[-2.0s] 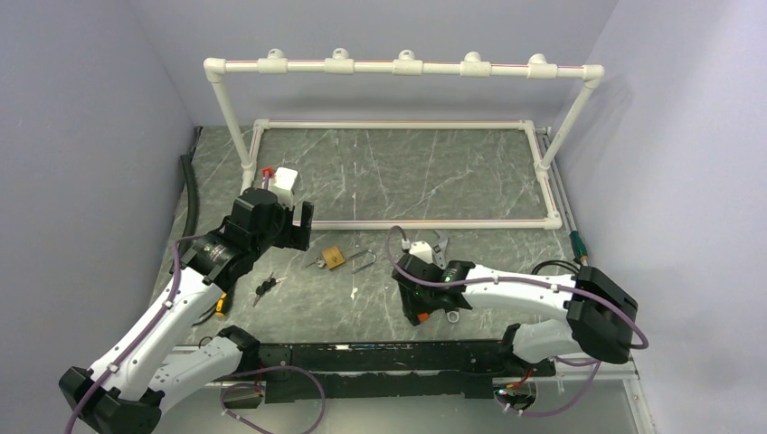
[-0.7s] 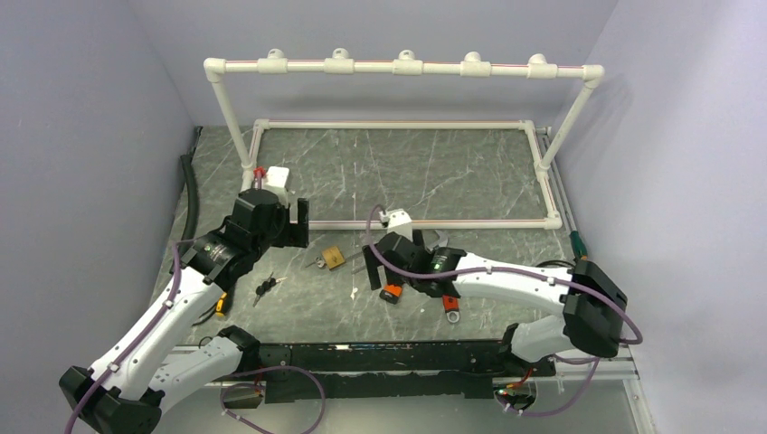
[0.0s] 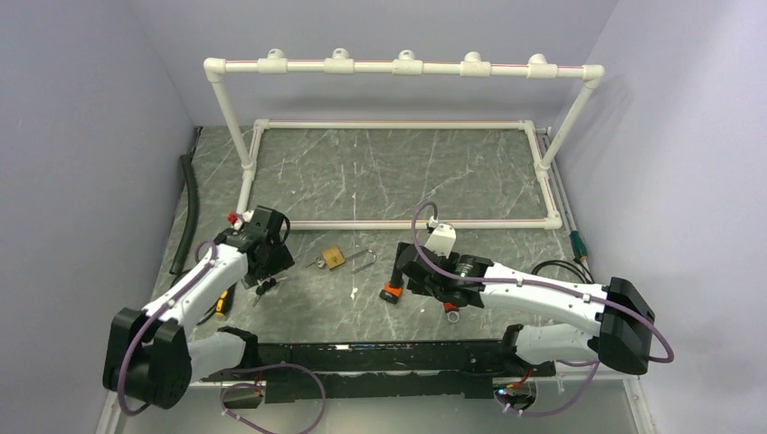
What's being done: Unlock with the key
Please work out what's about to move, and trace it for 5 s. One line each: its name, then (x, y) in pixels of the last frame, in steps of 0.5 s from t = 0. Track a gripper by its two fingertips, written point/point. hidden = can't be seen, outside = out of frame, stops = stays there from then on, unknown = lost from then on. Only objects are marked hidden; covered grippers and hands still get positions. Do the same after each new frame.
bunch of black-headed keys: (266, 288) (266, 288) (265, 288) (272, 289) (285, 272) (309, 258) (329, 257) (338, 263) (340, 264) (339, 259) (336, 253)
robot's left gripper: (257, 282)/(283, 268) (260, 280)/(279, 271) (263, 280)/(273, 275) (268, 275)/(268, 275) (275, 261)/(275, 261) (302, 231)/(302, 231) (331, 236)/(331, 236) (337, 242)/(337, 242) (339, 241)/(339, 241) (335, 231)/(335, 231) (332, 231)/(332, 231)
robot's right gripper: (394, 275)/(429, 281) (397, 278)/(432, 283) (398, 280)/(433, 284) (398, 280)/(433, 284) (391, 279)/(425, 280) (372, 273)/(396, 258) (358, 277)/(367, 255) (350, 260)/(355, 243) (341, 264)/(343, 250) (338, 256)/(340, 243) (340, 246)/(342, 233)

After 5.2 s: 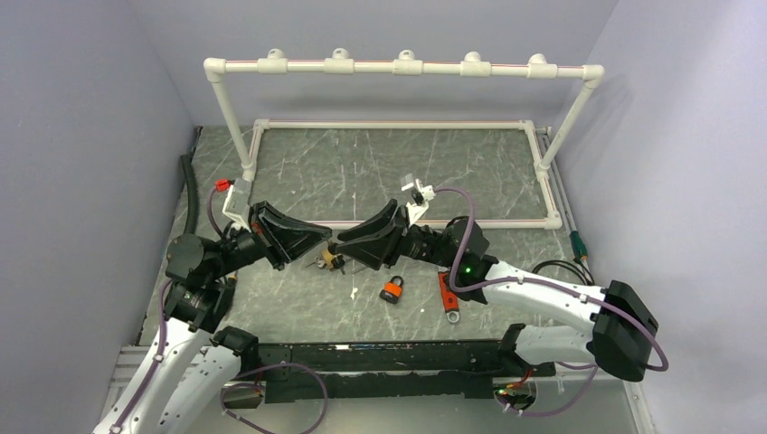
bunch of black-headed keys: (334, 252) (333, 247) (333, 247) (333, 247) (333, 247) (342, 244) (365, 237) (434, 235) (446, 241) stops
robot's left gripper: (330, 229)/(330, 229) (328, 223)/(328, 223) (327, 223)/(327, 223) (328, 224)/(328, 224) (325, 222)/(325, 222) (323, 215)/(328, 229) (313, 208)/(330, 224) (340, 242)/(364, 248) (369, 262)/(395, 275) (383, 277)/(407, 292) (384, 284)/(400, 295)
robot's right gripper: (336, 247)/(337, 236) (333, 249)/(333, 243) (333, 249)/(333, 240) (331, 244)/(331, 236) (329, 241)/(329, 238) (329, 239)/(329, 239) (367, 226)/(368, 226) (437, 227)/(438, 227) (451, 234)/(451, 234) stops

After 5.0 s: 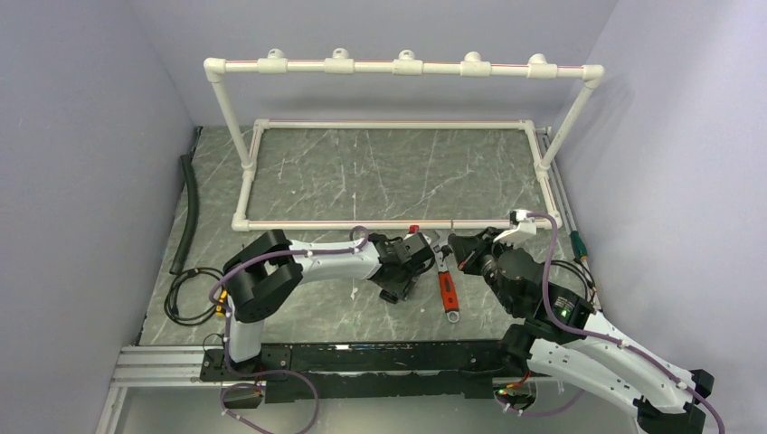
orange and black padlock: (392, 290) (390, 289) (385, 285) (373, 266) (362, 248) (359, 240) (359, 237) stops
bunch of black-headed keys: (448, 243) (448, 243) (447, 243) (438, 244) (427, 245) (407, 251) (385, 261) (373, 267) (366, 261) stops
robot's left gripper: (384, 284)/(400, 295) (390, 288)/(395, 291) (380, 282)/(392, 288) (367, 257)/(381, 258) (352, 245)/(365, 242) (358, 241)/(369, 234) (358, 239)/(368, 230) stops
robot's right gripper: (452, 237)/(453, 237) (452, 237)/(453, 237) (451, 237)/(452, 237) (448, 238)/(449, 238) (437, 238)/(438, 238) (408, 245)/(409, 245) (386, 254)/(387, 254) (372, 263)/(373, 263) (366, 257)/(367, 257) stops

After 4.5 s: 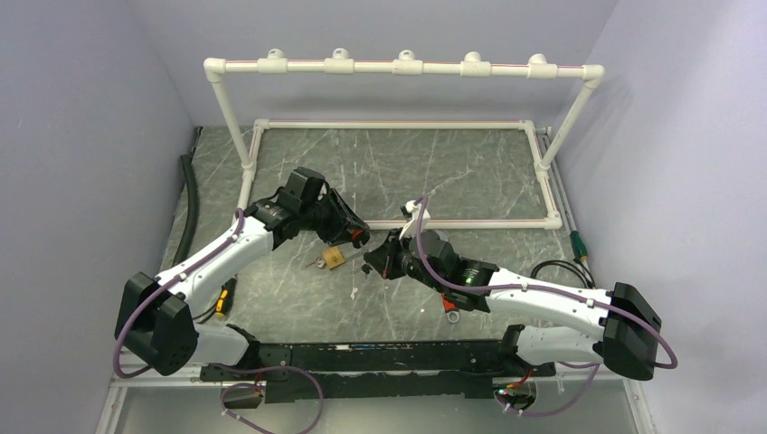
orange and black padlock: (357, 234) (356, 234) (355, 234) (355, 232) (355, 231) (354, 230) (352, 227) (348, 223) (345, 221) stops
bunch of black-headed keys: (366, 261) (365, 262) (364, 264) (364, 261) (364, 259) (363, 257) (359, 253) (354, 249) (351, 245) stops
robot's left gripper: (357, 237)/(366, 228) (355, 236)/(364, 227) (355, 237)/(364, 228) (355, 234)/(364, 225) (355, 233)/(364, 224) (355, 231)/(364, 222) (353, 229)/(361, 220) (348, 225)/(356, 216) (345, 222)/(353, 213) stops
robot's right gripper: (367, 255)/(367, 255) (367, 257)/(368, 257) (367, 258)/(367, 258) (365, 255)/(365, 255) (366, 254)/(367, 254) (366, 251)/(367, 251) (362, 247)/(362, 247) (357, 243)/(357, 243) (354, 239)/(355, 239) (352, 236)/(353, 236) (353, 233)/(354, 233)

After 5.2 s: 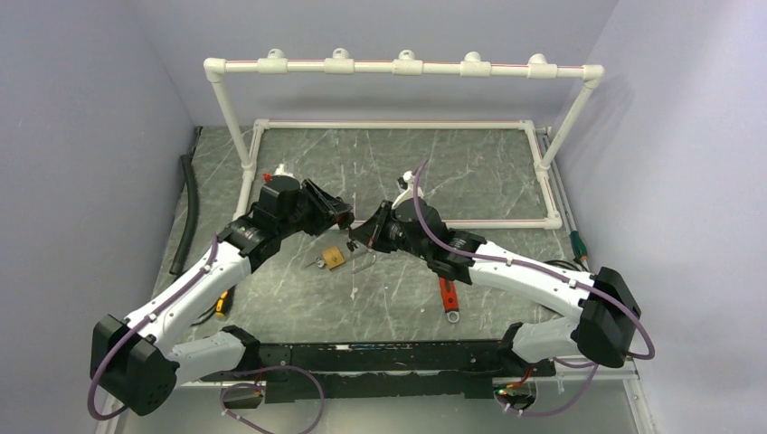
orange and black padlock: (342, 216) (338, 215) (336, 215) (335, 214) (334, 212) (334, 206) (333, 201) (333, 196) (334, 189) (333, 182) (330, 173)
bunch of black-headed keys: (350, 239) (347, 237) (344, 236) (343, 236) (342, 233) (342, 226) (340, 220) (341, 216) (344, 213) (344, 210) (343, 207)
robot's left gripper: (340, 216)/(349, 208) (336, 216)/(345, 207) (332, 216)/(340, 206) (332, 215)/(340, 205) (332, 215)/(340, 205) (333, 208)/(340, 198) (331, 201)/(338, 191) (333, 198)/(339, 188) (335, 195)/(341, 185) (336, 193)/(341, 184) (335, 186)/(338, 179)
robot's right gripper: (354, 232)/(354, 232) (349, 231)/(350, 231) (345, 229)/(345, 229) (344, 227)/(344, 227) (343, 225)/(344, 225) (343, 218)/(344, 218) (341, 209)/(342, 209) (342, 206)/(343, 206) (345, 204)/(346, 204) stops

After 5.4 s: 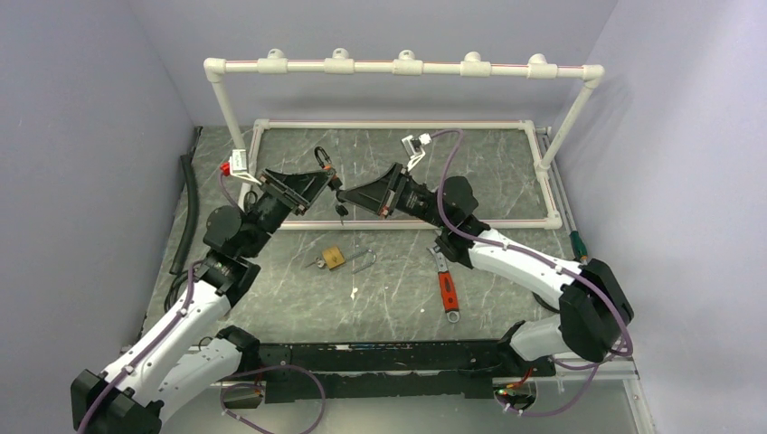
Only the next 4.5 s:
orange and black padlock: (327, 167) (324, 167) (325, 181) (331, 193) (336, 197) (337, 197) (336, 197) (335, 199) (348, 198) (367, 210)
bunch of black-headed keys: (342, 204) (337, 207) (338, 217) (340, 228) (342, 233) hidden hidden hidden (373, 234) (386, 244)
robot's left gripper: (332, 174)/(335, 172) (329, 171)/(331, 174) (326, 179)/(330, 183) (334, 198)/(340, 199) (334, 201)/(341, 199) (335, 200)/(341, 198) (335, 200)/(340, 197) (334, 201)/(339, 197) (328, 203)/(340, 197) (322, 214)/(337, 226)
robot's right gripper: (340, 192)/(340, 192) (336, 193)/(335, 192) (337, 197)/(334, 196) (352, 192)/(356, 187) (339, 222)/(355, 209) (329, 218)/(347, 208) (326, 212)/(341, 205) (328, 210)/(338, 206) (343, 210)/(352, 206) (362, 221)/(370, 215)

